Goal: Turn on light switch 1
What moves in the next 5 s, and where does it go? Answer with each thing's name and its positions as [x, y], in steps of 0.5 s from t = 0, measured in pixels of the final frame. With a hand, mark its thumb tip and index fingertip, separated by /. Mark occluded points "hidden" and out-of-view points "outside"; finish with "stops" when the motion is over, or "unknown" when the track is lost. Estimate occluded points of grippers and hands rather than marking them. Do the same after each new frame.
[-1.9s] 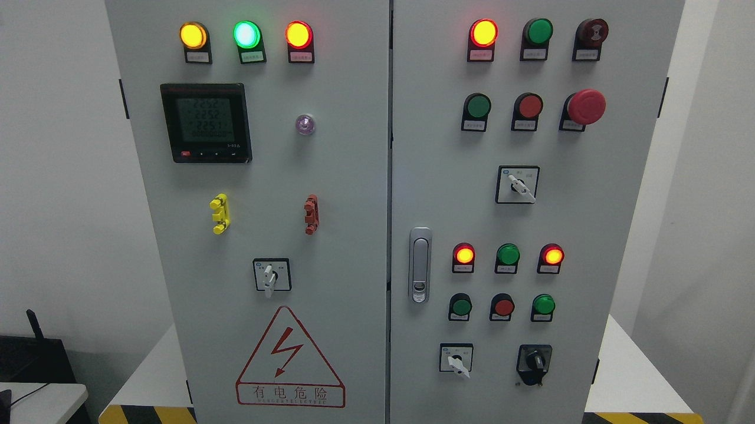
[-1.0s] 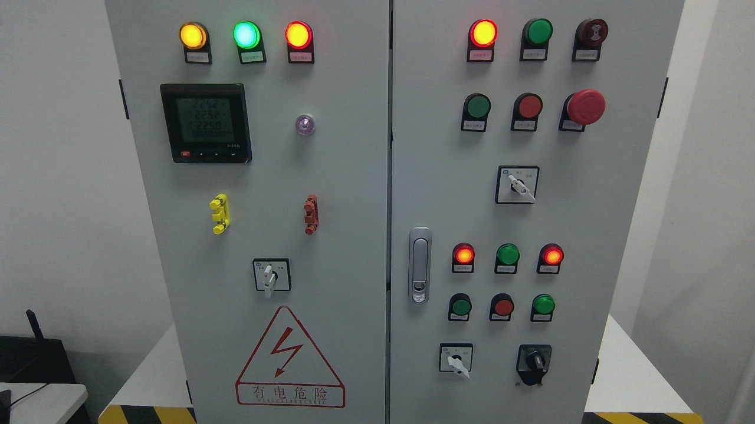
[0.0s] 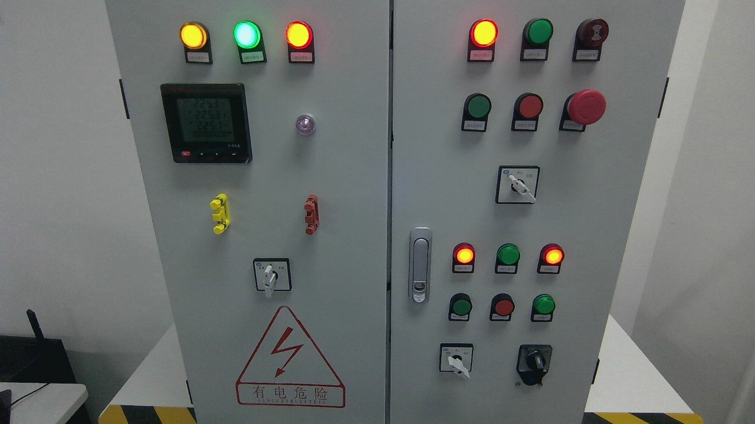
grey five-fingered robot hand: outside outside outside outside outside [79, 409]/[90, 390] [122, 386]/[129, 371] [187, 357]/[185, 349] [221, 341]/[213, 338] [238, 328]/[225, 327] [256, 315]/[238, 317]

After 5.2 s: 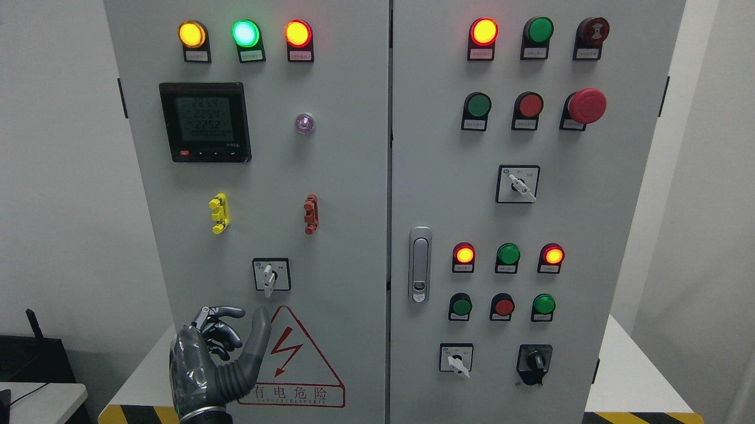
grey five-fingered robot hand: [263, 310]/[243, 312] [264, 299]/[245, 305] [265, 289]/[247, 298] [271, 285]/[252, 293] [274, 281]/[256, 291] [275, 278]/[260, 288] [277, 276]/[262, 287] stops

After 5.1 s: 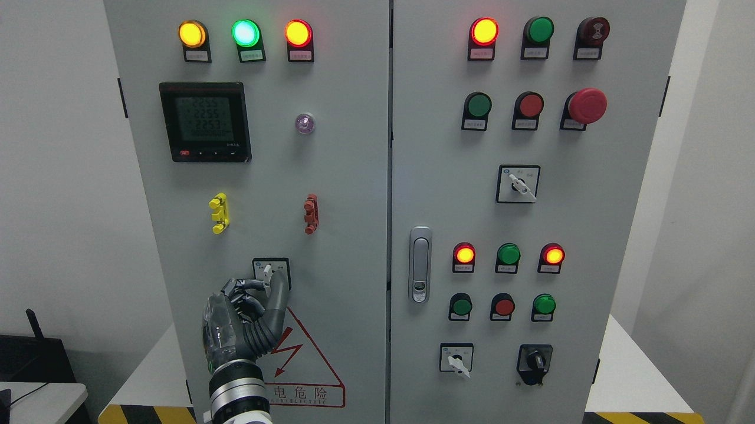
grey five-fingered robot hand: [278, 272]/[265, 285] [276, 272]/[265, 285] [273, 271]/[264, 284] [270, 271]/[263, 284] [260, 271]/[257, 283] [265, 269]/[259, 283] [277, 267]/[267, 287] [272, 284]/[263, 303] [262, 310]/[253, 322] [207, 399]/[201, 391] outside

